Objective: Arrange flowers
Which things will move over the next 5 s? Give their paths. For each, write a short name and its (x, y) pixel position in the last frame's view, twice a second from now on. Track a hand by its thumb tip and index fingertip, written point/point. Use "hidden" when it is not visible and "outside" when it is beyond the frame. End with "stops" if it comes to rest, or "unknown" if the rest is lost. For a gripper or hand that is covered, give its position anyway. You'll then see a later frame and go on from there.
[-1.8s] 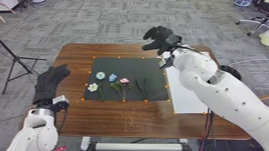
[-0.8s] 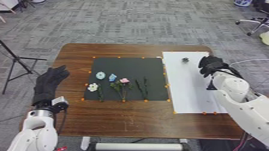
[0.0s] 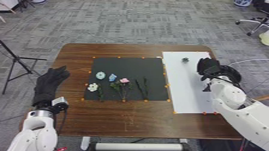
large white flower: hidden (185, 41) (145, 71) (137, 75) (135, 76) (139, 74) (142, 73) stops
left hand: (69, 74)/(66, 66) (69, 74)/(66, 66) (71, 72)/(68, 65) (72, 72)/(69, 65) (73, 72)/(69, 65) (74, 72)/(71, 65) (74, 72)/(71, 65) (74, 72)/(71, 65) (75, 72)/(71, 66) stops
right hand: (200, 74)/(198, 70) (187, 44)/(183, 39) (147, 70)/(142, 69) (139, 74)/(135, 72) (136, 75)/(132, 74) (140, 73)/(136, 72) (143, 72)/(140, 71) (143, 60)/(140, 56) (156, 52)/(154, 45) (180, 54)/(182, 45) (182, 65)/(181, 62)

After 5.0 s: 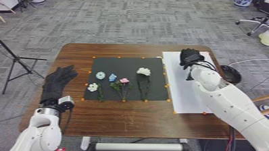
dark blue flower: hidden (187, 63) (187, 63) (187, 65) (184, 64) (170, 72) (154, 82) (152, 84) stops
right hand: (182, 65)/(181, 62) (182, 60)/(179, 57) (181, 56)/(183, 49) (185, 64)/(187, 62) (182, 65)/(184, 62) (170, 71)/(169, 69) (155, 79)/(153, 78) (153, 79)/(150, 75) (154, 77)/(151, 70) (155, 74)/(152, 64) (168, 70)/(168, 61)

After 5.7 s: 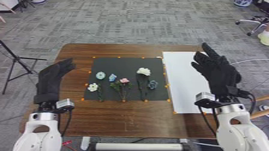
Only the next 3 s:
left hand: (75, 65)/(72, 59) (78, 66)/(75, 61) (78, 71)/(78, 72) (76, 71)/(74, 73) (74, 70)/(67, 72) (73, 71)/(63, 73) (72, 74)/(63, 75)
right hand: (192, 63)/(195, 57) (187, 65)/(189, 59) (185, 65)/(186, 60) (182, 67)/(184, 62) (179, 69)/(182, 63) (179, 70)/(182, 64) (181, 71)/(184, 65)

